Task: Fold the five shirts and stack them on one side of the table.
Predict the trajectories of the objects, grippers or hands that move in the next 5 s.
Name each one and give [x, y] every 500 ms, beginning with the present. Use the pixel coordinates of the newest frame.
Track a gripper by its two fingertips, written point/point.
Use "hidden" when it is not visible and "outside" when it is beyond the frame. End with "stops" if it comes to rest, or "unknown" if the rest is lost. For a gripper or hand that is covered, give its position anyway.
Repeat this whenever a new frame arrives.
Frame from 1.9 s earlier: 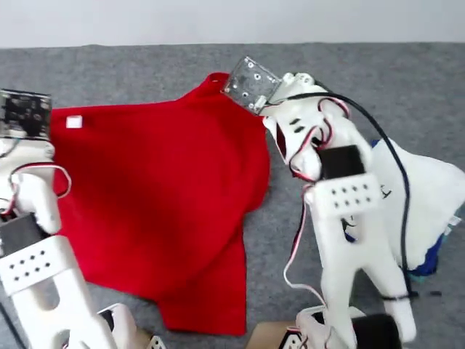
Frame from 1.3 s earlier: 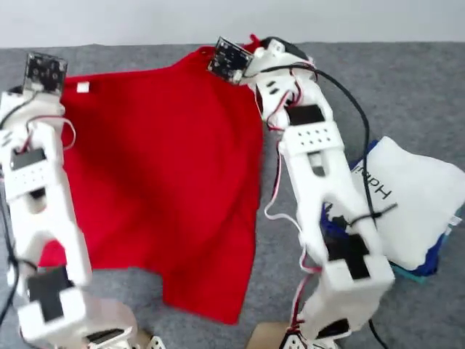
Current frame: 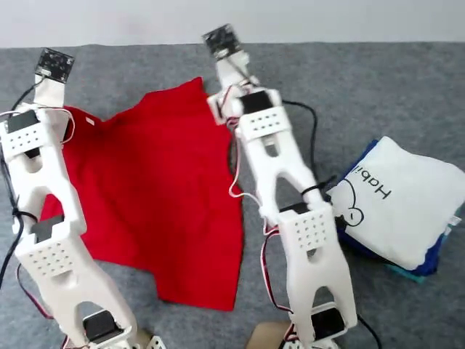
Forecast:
left gripper: [62, 137]/[58, 136] [64, 140]/[60, 139] [66, 143]/[61, 142] [67, 145]/[63, 144] [67, 146]/[63, 145] [68, 146]/[63, 145] [69, 147]/[64, 146] [70, 148]/[65, 148] [67, 148]/[63, 148] [64, 148]/[60, 148] [59, 151]/[54, 150]
right gripper: [243, 109]/[224, 121] [227, 144]/[210, 154] [228, 161]/[217, 169] [229, 171]/[222, 177] [232, 184]/[222, 191] [234, 142]/[217, 153] [233, 132]/[216, 144] [231, 134]/[217, 145] [229, 129]/[219, 138] [227, 123]/[221, 130] [223, 122]/[221, 127]

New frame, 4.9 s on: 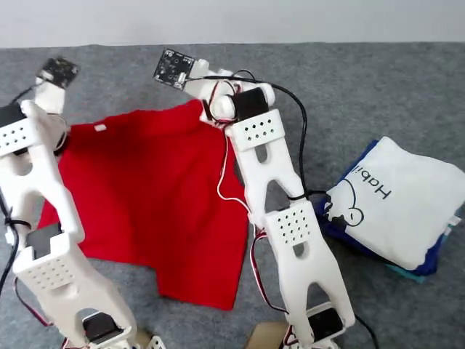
red shirt: [154, 198] [151, 205] [153, 218] [152, 222] [150, 221] [151, 214] [153, 204] [155, 195] [154, 200] [153, 206] [153, 211]
left gripper: [62, 148]/[57, 148] [46, 160]/[42, 160] [44, 185]/[39, 184] [42, 188]/[37, 188] [24, 177]/[19, 177] [20, 162]/[15, 162] [32, 152]/[27, 152] [44, 142]/[39, 142] [41, 143]/[37, 143] [39, 145]/[34, 145] [36, 147]/[32, 147]
right gripper: [225, 119]/[222, 124] [217, 132]/[214, 137] [231, 198]/[230, 203] [231, 221]/[230, 226] [228, 202]/[226, 207] [231, 169]/[229, 174] [240, 146]/[238, 151] [250, 124]/[247, 129] [246, 132]/[243, 137] [241, 140]/[239, 145] [237, 148]/[235, 153]

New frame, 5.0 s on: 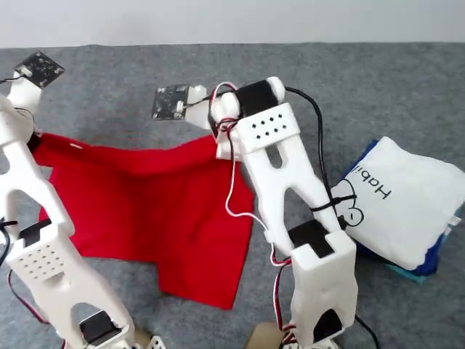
red shirt: [153, 211] [152, 217] [151, 223] [150, 227] stops
left gripper: [36, 147]/[32, 147] [39, 154]/[34, 155] [41, 162]/[36, 163] [40, 169]/[32, 170] [31, 176]/[21, 177] [23, 183]/[9, 183] [11, 180]/[1, 176] [15, 184]/[1, 179] [18, 186]/[2, 182] stops
right gripper: [237, 148]/[235, 153] [234, 189]/[233, 195] [231, 229]/[231, 236] [231, 248]/[230, 256] [236, 232]/[231, 244] [240, 217]/[232, 232] [240, 200]/[229, 214] [237, 195]/[224, 205] [228, 199]/[217, 208] [218, 205]/[210, 212] [229, 197]/[221, 204]

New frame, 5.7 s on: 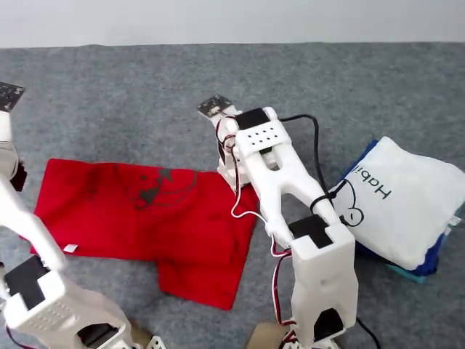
left gripper: [20, 189]/[4, 185] [28, 190]/[6, 187] [27, 192]/[5, 188] [27, 192]/[5, 188] [27, 192]/[5, 188] [27, 192]/[5, 188] [27, 192]/[5, 188] [83, 215]/[67, 206] [154, 243]/[144, 228] [197, 273]/[193, 254] [198, 299]/[198, 282]
right gripper: [245, 185]/[237, 193] [223, 199]/[210, 210] [249, 198]/[238, 207] [247, 199]/[238, 206] [246, 199]/[238, 205] [245, 192]/[237, 198] [245, 181]/[237, 188] [311, 163]/[298, 168] [395, 143]/[375, 147] [450, 151]/[430, 153] [462, 193]/[447, 190]

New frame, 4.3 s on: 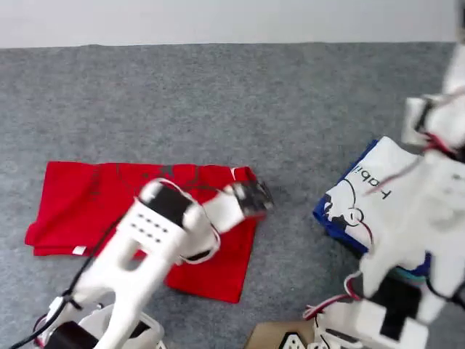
red shirt: [153, 220] [153, 220] [153, 220] [152, 218] [148, 212] stops
left gripper: [196, 260]/[190, 241] [197, 293]/[196, 274] [198, 297]/[198, 287] [199, 283]/[198, 278] [191, 246]/[189, 241] [188, 235]/[185, 229] [186, 239]/[180, 228] [193, 259]/[189, 245] [191, 269]/[188, 254] [176, 256]/[172, 242] [171, 247]/[167, 233]
right gripper: [445, 131]/[421, 135] [459, 181]/[443, 180] [460, 199]/[448, 193] [459, 203]/[448, 195] stops

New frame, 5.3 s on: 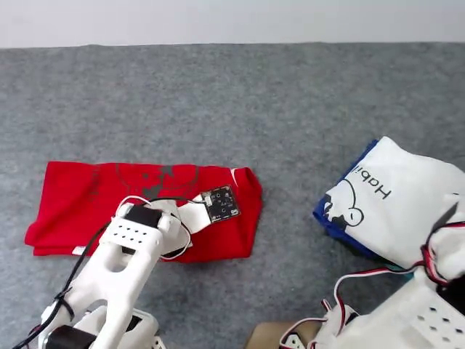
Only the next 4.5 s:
red shirt: [147, 212] [147, 212] [147, 212] [147, 212] [148, 212] [149, 212] [162, 213] [180, 213] [199, 214] [203, 214]
left gripper: [171, 251]/[166, 238] [132, 225]/[121, 215] [78, 205]/[60, 199] [55, 208]/[33, 205] [62, 208]/[40, 207] [69, 209]/[52, 209] [96, 201]/[90, 200] [147, 188]/[142, 187] [216, 186]/[211, 184] [237, 189]/[232, 186]
right gripper: [458, 203]/[447, 196] [458, 203]/[447, 196] [458, 202]/[445, 196] [456, 201]/[442, 198] [456, 201]/[442, 198] [456, 201]/[442, 198] [453, 205]/[440, 200] [450, 209]/[438, 203] stops

